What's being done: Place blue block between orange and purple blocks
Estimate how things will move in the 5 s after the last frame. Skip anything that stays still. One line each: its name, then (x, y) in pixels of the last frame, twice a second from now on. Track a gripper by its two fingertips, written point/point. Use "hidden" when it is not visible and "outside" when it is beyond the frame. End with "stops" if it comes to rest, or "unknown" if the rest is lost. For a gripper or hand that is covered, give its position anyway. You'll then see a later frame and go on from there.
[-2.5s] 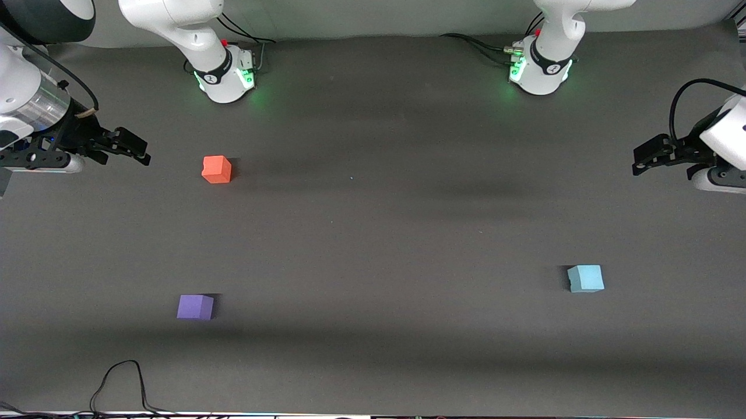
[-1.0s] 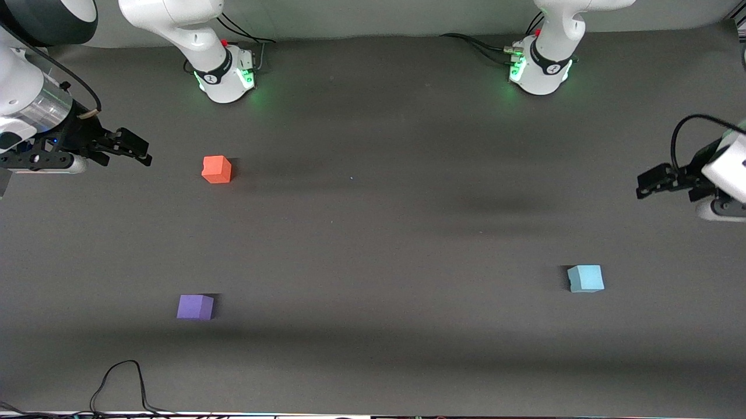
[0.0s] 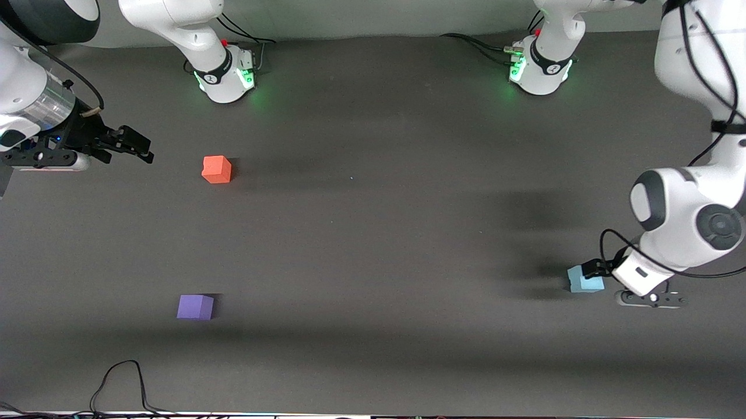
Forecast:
light blue block: (585, 278) (585, 278) (588, 280) (593, 283) (607, 284) (646, 262) (562, 246) (454, 201) (405, 196) (373, 205) (354, 210)
robot's left gripper: (586, 276)/(623, 277) (570, 281)/(603, 282) (572, 281)/(602, 282) (576, 282)/(595, 283) (597, 287)/(618, 288) (636, 265)/(661, 265) (564, 253)/(589, 252) (425, 208)/(448, 204) (352, 191)/(373, 188) (342, 205)/(360, 203) (346, 213)/(363, 212)
robot's right gripper: (111, 160)/(150, 160) (113, 166)/(153, 163) (110, 161)/(150, 158) (109, 161)/(149, 157) (95, 161)/(135, 159) (95, 161)/(135, 159) (94, 157)/(135, 155) (94, 157)/(135, 154) (95, 155)/(135, 153) (89, 154)/(129, 152) (83, 156)/(122, 155)

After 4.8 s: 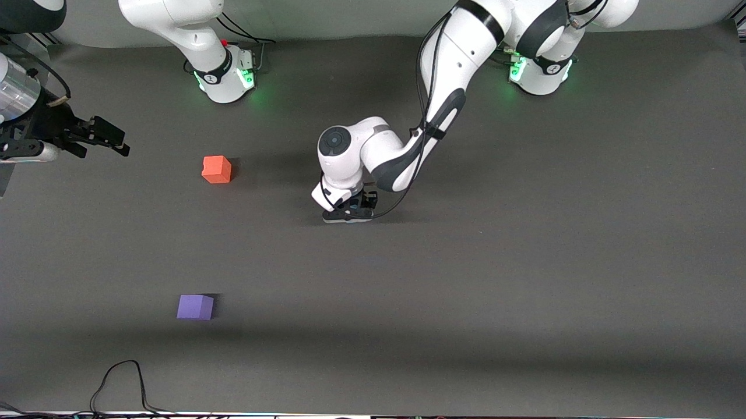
light blue block: (354, 210) (354, 210) hidden hidden (354, 210) (354, 210) (354, 210) (356, 211) (342, 215) (269, 219) (198, 223)
robot's left gripper: (346, 212)/(363, 211) (343, 213)/(368, 212) (342, 218)/(373, 215) (406, 248)/(444, 242) (538, 264)/(578, 259) (625, 237)/(671, 234) (630, 207)/(679, 207) (632, 189)/(682, 192) (639, 182)/(691, 185) stops
robot's right gripper: (87, 154)/(127, 153) (82, 157)/(121, 156) (91, 161)/(131, 159) (152, 165)/(193, 163) (261, 189)/(298, 183) (322, 201)/(355, 198) (341, 208)/(371, 206) (345, 212)/(366, 211) (338, 220)/(356, 220) (258, 217)/(279, 217) (166, 223)/(186, 223)

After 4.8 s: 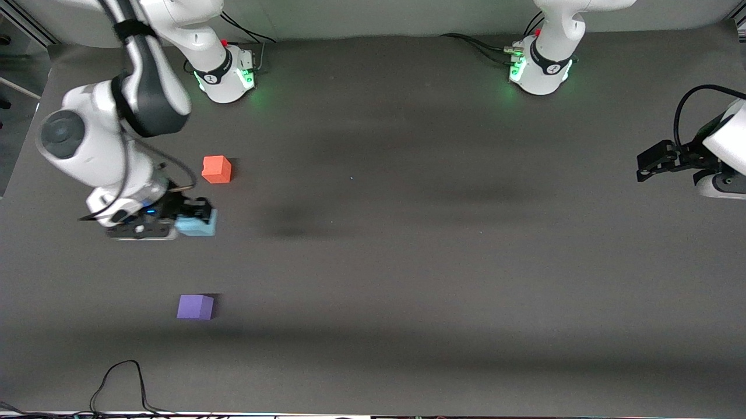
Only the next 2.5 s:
robot's right gripper: (186, 221)/(207, 221) (179, 227)/(196, 227) (194, 236)/(210, 236) (185, 239)/(212, 238) (157, 223)/(189, 221) (113, 185)/(152, 179)

